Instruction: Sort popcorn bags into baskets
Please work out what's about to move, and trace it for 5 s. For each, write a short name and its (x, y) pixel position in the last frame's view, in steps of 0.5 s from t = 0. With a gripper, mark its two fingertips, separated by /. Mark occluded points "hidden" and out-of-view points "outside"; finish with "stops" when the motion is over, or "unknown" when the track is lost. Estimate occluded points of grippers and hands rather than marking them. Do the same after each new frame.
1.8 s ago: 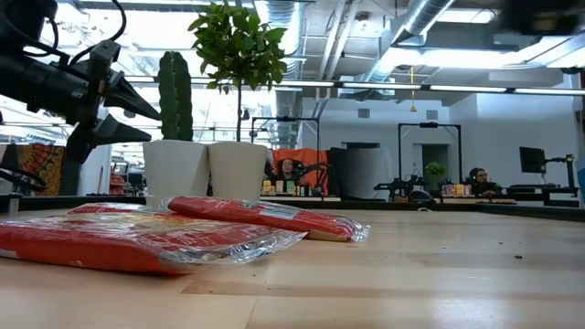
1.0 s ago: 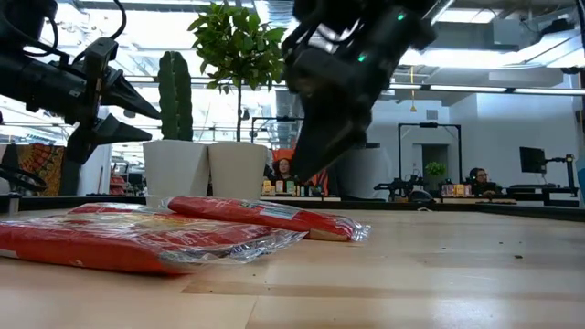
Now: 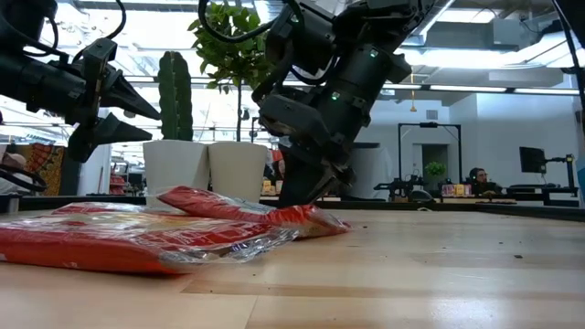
red popcorn bag: (253, 214) (321, 149) (388, 83) (442, 31) hidden hidden hidden hidden hidden hidden hidden
robot's right gripper: (289, 263)/(290, 263) (284, 186)/(284, 186) (328, 102)/(328, 103) (518, 36)/(518, 37) outside outside outside outside outside outside (321, 21)/(323, 35)

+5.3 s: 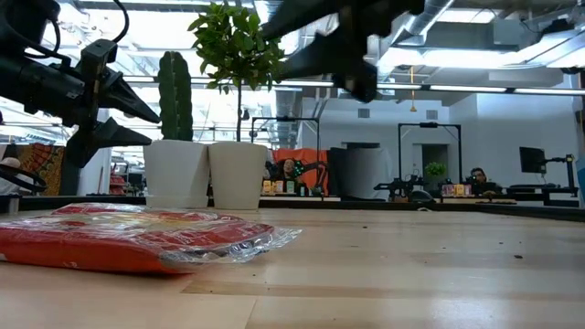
red popcorn bag: (131, 241) (131, 241) (164, 203) (197, 166) (265, 116) (428, 38) hidden hidden hidden hidden hidden
robot's right gripper: (263, 50)/(274, 95) (175, 196)/(216, 225) (206, 288)/(236, 281) (238, 270)/(241, 270) (315, 97)/(316, 100) outside outside outside outside outside outside

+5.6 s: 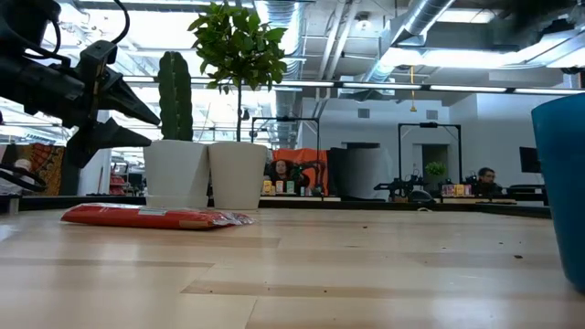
red popcorn bag: (156, 217) (155, 216) (154, 215) (160, 215) (179, 217) (197, 218) (197, 218) (214, 218) (239, 220) (234, 220) (233, 220)
robot's right gripper: (493, 47)/(491, 90) (221, 109)/(243, 127) (188, 213)/(211, 214) (213, 248)/(218, 247) (231, 196)/(232, 197) (230, 181)/(245, 188) (234, 256)/(262, 257) (264, 243)/(264, 243) (275, 188)/(276, 189) (244, 238)/(280, 243) (282, 268)/(285, 269)

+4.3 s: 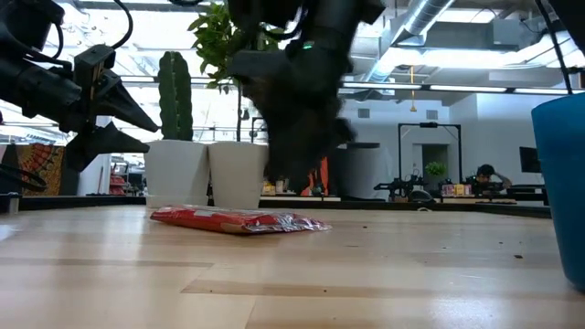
red popcorn bag: (239, 220) (227, 220) (242, 220) (255, 222) (255, 222) (255, 222) (255, 222) (258, 222) (255, 222) (249, 222) (245, 222)
robot's left gripper: (152, 148)/(158, 130) (152, 151)/(158, 133) (152, 152)/(159, 133) (148, 159)/(156, 138) (153, 169)/(164, 146) (160, 196)/(172, 171) (160, 199)/(168, 169) (162, 223)/(171, 197) (188, 231)/(198, 207) (191, 227)/(202, 201) (196, 229)/(207, 207)
robot's right gripper: (257, 207)/(280, 214) (267, 267)/(292, 267) (291, 244)/(291, 244) (300, 218)/(304, 219) (322, 187)/(341, 195) (320, 147)/(352, 167) (291, 188)/(324, 215) (284, 227)/(317, 249) (290, 257)/(302, 264) (290, 241)/(291, 242) (262, 223)/(287, 246)

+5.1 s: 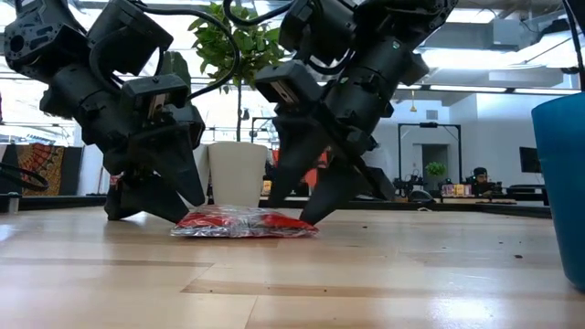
red popcorn bag: (244, 222) (234, 221) (240, 208) (363, 120) (535, 66) hidden hidden hidden hidden hidden hidden
robot's left gripper: (196, 228)/(207, 207) (197, 227)/(207, 209) (195, 200)/(203, 175) (192, 146)/(197, 116) (186, 158)/(190, 130) (187, 164)/(192, 137) (185, 167)/(189, 141) (204, 81)/(201, 45) outside outside (137, 45)/(119, 18)
robot's right gripper: (257, 219)/(286, 245) (236, 230)/(252, 246) (257, 228)/(257, 229) (381, 104)/(381, 104) outside outside outside outside outside outside outside/(474, 4)

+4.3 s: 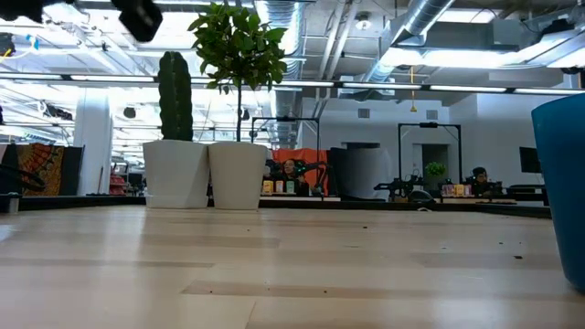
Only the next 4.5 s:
robot's left gripper: outside (147, 19)/outside (139, 73)/(123, 50) (145, 105)/(133, 88) (142, 118)/(132, 101) stops
robot's right gripper: outside outside (514, 18)/(480, 49) (504, 73)/(475, 100) stops

